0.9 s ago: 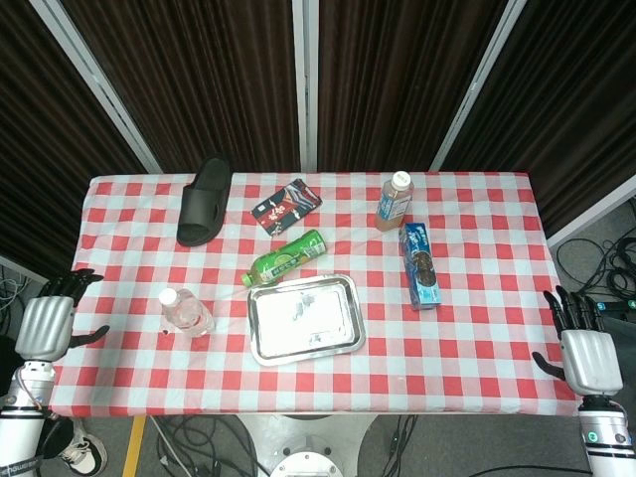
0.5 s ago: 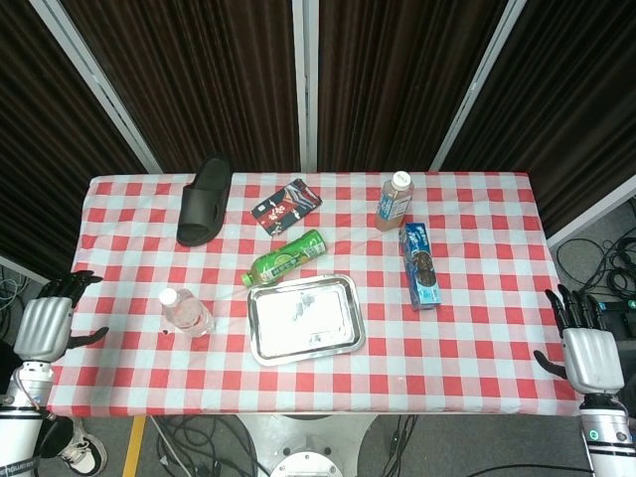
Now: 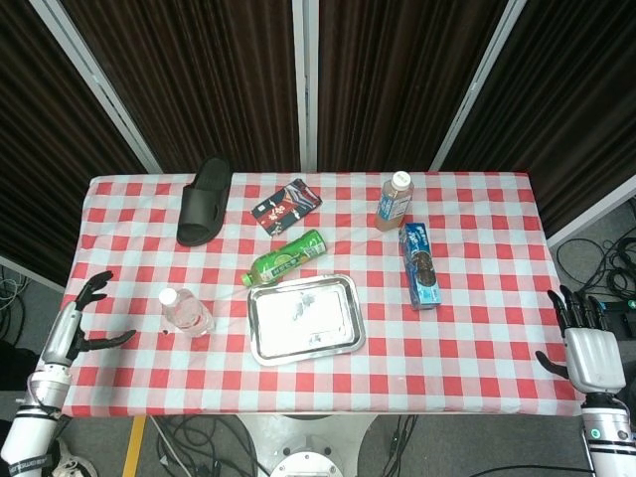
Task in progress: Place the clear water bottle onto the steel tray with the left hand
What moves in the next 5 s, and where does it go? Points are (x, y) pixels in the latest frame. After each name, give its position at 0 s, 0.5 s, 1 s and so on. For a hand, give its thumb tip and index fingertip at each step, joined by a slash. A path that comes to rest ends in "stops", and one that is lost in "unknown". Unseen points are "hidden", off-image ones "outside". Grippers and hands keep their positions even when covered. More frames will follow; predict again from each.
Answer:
clear water bottle: (186, 312) (186, 312) (186, 312) (186, 311) (191, 284) (195, 277) (207, 270) (190, 254) (199, 254) (221, 266) (253, 290)
left robot hand: (135, 331)/(111, 273) (167, 332)/(147, 276) (191, 333)/(177, 277) (202, 318)/(196, 291) (208, 291)/(201, 263) (213, 283)/(205, 257) (226, 277)/(219, 249) (209, 261)/(198, 232) (217, 262)/(208, 231) (238, 275)/(234, 247) (271, 299)/(267, 271)

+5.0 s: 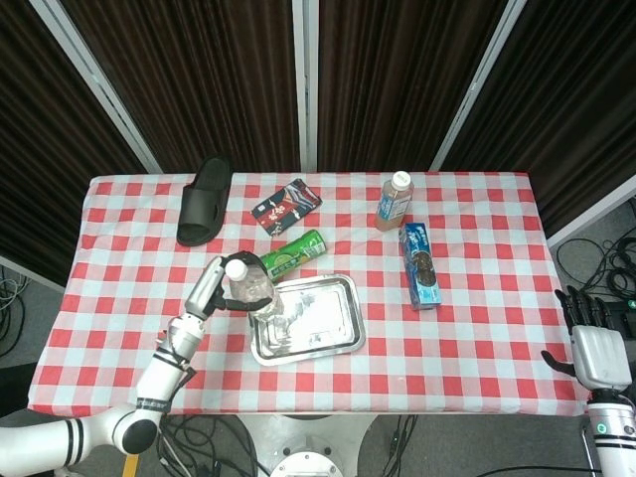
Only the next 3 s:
clear water bottle: (253, 290) (270, 310) (275, 320) (283, 319) stops
left robot hand: (271, 299)/(267, 271) (285, 313)/(279, 284) (292, 323)/(286, 294) (293, 327)/(294, 289) (298, 316)/(298, 263) (244, 267)/(241, 207) (124, 260)/(120, 215)

